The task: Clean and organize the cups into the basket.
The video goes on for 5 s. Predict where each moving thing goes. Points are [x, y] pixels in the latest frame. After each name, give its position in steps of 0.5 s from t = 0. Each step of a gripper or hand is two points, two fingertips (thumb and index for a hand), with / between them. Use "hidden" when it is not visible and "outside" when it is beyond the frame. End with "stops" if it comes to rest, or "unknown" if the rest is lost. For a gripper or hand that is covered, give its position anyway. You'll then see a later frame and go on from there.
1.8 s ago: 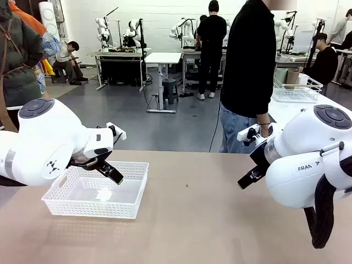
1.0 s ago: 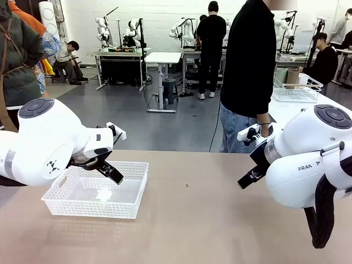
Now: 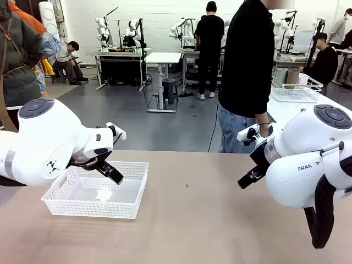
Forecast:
brown cup: [293, 79] [293, 79] [293, 79] [293, 79] [292, 78] [291, 67] [294, 57] [291, 61] [289, 62] [286, 63] [283, 64]
blue cloth: hidden hidden hidden hidden hidden hidden [301, 69] [304, 80] [300, 81] [296, 82] [293, 83]
hand on the left: [268, 142]/[265, 150] [268, 142]/[264, 150] outside outside outside [318, 65]/[325, 66] [294, 48]/[301, 50] [296, 55]/[303, 58] [299, 55]/[305, 59] [302, 56]/[307, 60] [305, 56]/[309, 61]
hand on the right: outside outside outside outside outside [289, 61]/[294, 58] [288, 48]/[292, 51] [287, 56]/[293, 56] [285, 57]/[290, 58] [283, 58]/[288, 60] [281, 59]/[285, 63]
robot's left gripper: [119, 182]/[102, 170] [119, 181]/[102, 168] [106, 146]/[87, 127] [100, 145]/[81, 125] [98, 170]/[78, 160] [91, 177]/[70, 167] [51, 133]/[47, 142] outside outside outside outside
robot's right gripper: [260, 173]/[241, 185] [259, 172]/[240, 184] [271, 145]/[247, 162] [267, 147]/[243, 163] [275, 178]/[249, 185] [295, 200]/[267, 210] [309, 165]/[295, 157] outside outside outside outside

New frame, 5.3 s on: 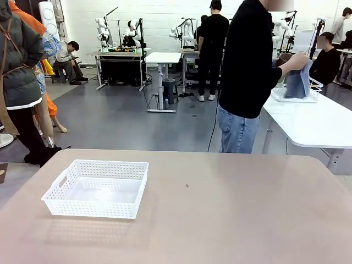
brown cup: [285, 62] [295, 64] [305, 105] [292, 134] [280, 163] [267, 193] stops
blue cloth: [298, 79] [288, 96] [287, 99] [285, 100] [284, 102] [283, 103] [279, 99] [274, 92] [274, 91] [277, 90] [289, 87]
hand on the left: [304, 54]/[309, 58] [300, 58]/[308, 59] [309, 98]/[312, 108] [304, 115]/[297, 123] [300, 131]/[282, 138] [295, 148]/[267, 152] [293, 70]/[296, 81] [286, 68]/[289, 73] [287, 67]/[291, 71] [297, 67]/[300, 69] [293, 74]/[296, 79]
hand on the right: [282, 58]/[288, 60] [291, 54]/[298, 57] [298, 68]/[303, 77] [296, 69]/[300, 79] [295, 70]/[297, 80] [293, 71]/[295, 82] [289, 65]/[292, 70] [282, 63]/[286, 67] [284, 63]/[287, 65] [290, 59]/[295, 60] [299, 61]/[301, 56]
robot's left gripper: outside outside outside outside outside outside outside outside [45, 128]/[15, 124] [69, 168]/[44, 164] [61, 179]/[37, 177]
robot's right gripper: outside outside outside outside outside outside outside outside [348, 184]/[351, 203] outside outside

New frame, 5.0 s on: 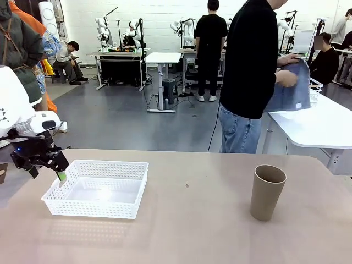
green cup: hidden [281, 76] [281, 72] [281, 67] [292, 62] [299, 58] stops
blue cloth: [289, 87] [291, 81] [291, 85] [291, 89] [303, 78] [303, 74] [305, 73] [304, 71] [301, 69] [301, 70] [302, 74]
hand on the left: [293, 74]/[296, 79] [291, 74]/[295, 79] [291, 74]/[296, 79] [290, 74]/[298, 80] [296, 68]/[304, 76] [295, 63]/[303, 67] [296, 63]/[302, 68] [296, 63]/[304, 66] [295, 63]/[304, 66] [294, 63]/[303, 68] [289, 61]/[301, 69]
hand on the right: [299, 61]/[301, 56] [288, 67]/[293, 65] [285, 65]/[290, 62] [283, 64]/[286, 59] [292, 59]/[297, 56] [294, 54]/[303, 50] [292, 54]/[301, 50] [291, 55]/[300, 51] [290, 56]/[299, 52] [290, 56]/[299, 51] [292, 54]/[303, 50]
robot's left gripper: [61, 179]/[37, 177] [63, 177]/[39, 174] [67, 175]/[43, 174] [82, 171]/[59, 171] [81, 170]/[56, 171] [80, 176]/[56, 175] [82, 179]/[58, 178] stops
robot's right gripper: outside outside [334, 174]/[343, 197] [333, 163]/[343, 183] [333, 163]/[343, 183] [309, 159]/[326, 183] [295, 165]/[311, 187] [296, 164]/[312, 187] [291, 172]/[307, 192] [285, 182]/[300, 201] [285, 183]/[300, 201]

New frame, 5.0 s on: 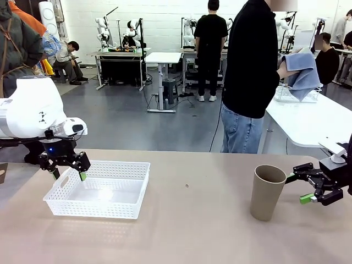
white plastic basket: [100, 190] [100, 190] [100, 190] [100, 190] [100, 190] [100, 190] [100, 190] [98, 190] [104, 187] [131, 184] [159, 184]
brown cup: [267, 193] [267, 193] [267, 193] [266, 193] [265, 194] [264, 194] [264, 194] [265, 194] [271, 189] [294, 165] [310, 145]
green cup: [297, 59] [294, 61] [290, 62] [292, 62] [290, 63] [290, 64] [290, 64] [289, 65] [287, 67] [286, 68] hidden
blue cloth: [302, 74] [302, 75] [301, 75] [301, 78] [299, 77] [295, 78] [294, 79] [293, 79] [291, 81] stops
hand on the left: [289, 61]/[301, 69] [289, 62]/[301, 70] [289, 63]/[301, 70] [288, 62]/[300, 71] [287, 63]/[299, 72] [286, 62]/[297, 73] [286, 61]/[295, 72] [284, 61]/[293, 71] [282, 61]/[291, 72] stops
hand on the right: [292, 54]/[303, 50] [291, 56]/[301, 50] [289, 57]/[299, 51] [287, 58]/[296, 52] [285, 58]/[294, 52] [284, 59]/[292, 56] outside outside outside outside outside
robot's left gripper: [82, 179]/[58, 178] [69, 186]/[43, 185] [66, 192]/[41, 191] [64, 198]/[39, 195] [64, 198]/[39, 195] [69, 195]/[44, 195] [60, 198]/[55, 198] [60, 196]/[54, 196] [60, 194]/[58, 194] [92, 192]/[90, 192] [126, 190]/[125, 190]
robot's right gripper: [285, 183]/[300, 201] [272, 190]/[288, 208] [268, 191]/[284, 207] [257, 191]/[275, 207] [254, 193]/[272, 209] [251, 196]/[264, 208] [251, 198]/[261, 207] [253, 198]/[261, 206] [253, 192]/[269, 208] [275, 164]/[293, 185] [300, 133]/[319, 157]

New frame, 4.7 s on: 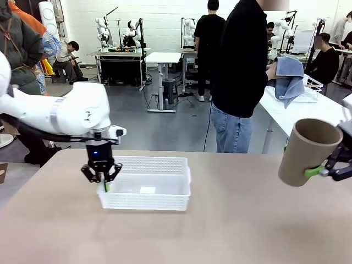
white plastic basket: [146, 184] [167, 185] [188, 186] [194, 186] stops
brown cup: [307, 152] [311, 141] [315, 130] [257, 135] [220, 149] [214, 161] [213, 173] [211, 181] [210, 185] [210, 188] [210, 188]
hand on the left: [280, 62]/[289, 73] [282, 62]/[290, 69] [285, 61]/[290, 65] [286, 62]/[291, 65] outside outside outside outside outside [298, 66]/[304, 69] outside
robot's left gripper: [108, 191]/[106, 191] [138, 192]/[136, 192] [152, 193]/[151, 193] stops
robot's right gripper: [288, 148]/[307, 171] [301, 130]/[318, 152] [296, 128]/[310, 146] [254, 141]/[261, 156] [215, 146]/[213, 158] [217, 165]/[215, 176] [214, 175]/[215, 186] [212, 182]/[213, 193] [209, 185]/[212, 197] [209, 184]/[213, 198] [205, 180]/[209, 194]

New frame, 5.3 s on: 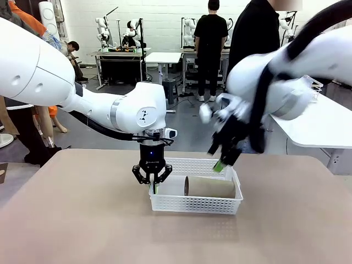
green cup: hidden [290, 75] [291, 77] [301, 92] [282, 181] [285, 186] [285, 186] [285, 186] [285, 186] stops
blue cloth: hidden [297, 81] [296, 82] [288, 94] [289, 95] [291, 95] [287, 92] [283, 90] [284, 89] [288, 90] [292, 90]
hand on the left: outside [304, 62]/[312, 71] [304, 58]/[313, 67] [304, 79]/[316, 93] [295, 155]/[280, 170] [307, 157]/[273, 161] [300, 118]/[283, 124] [294, 80]/[292, 87] [293, 64]/[298, 72] [297, 65]/[300, 72] [301, 65]/[303, 72]
hand on the right: outside [288, 64]/[294, 68] [289, 65]/[296, 69] [296, 70]/[301, 76] [294, 75]/[299, 85] [295, 75]/[300, 84] [291, 72]/[297, 79] [288, 69]/[293, 75] [287, 67]/[293, 72] [288, 66]/[294, 71] [289, 65]/[295, 69]
robot's right gripper: [214, 151]/[219, 168] [336, 128]/outside outside outside outside outside outside [305, 157]/[325, 174] [298, 169]/[316, 182] [284, 174]/[298, 185] [283, 178]/[298, 188]

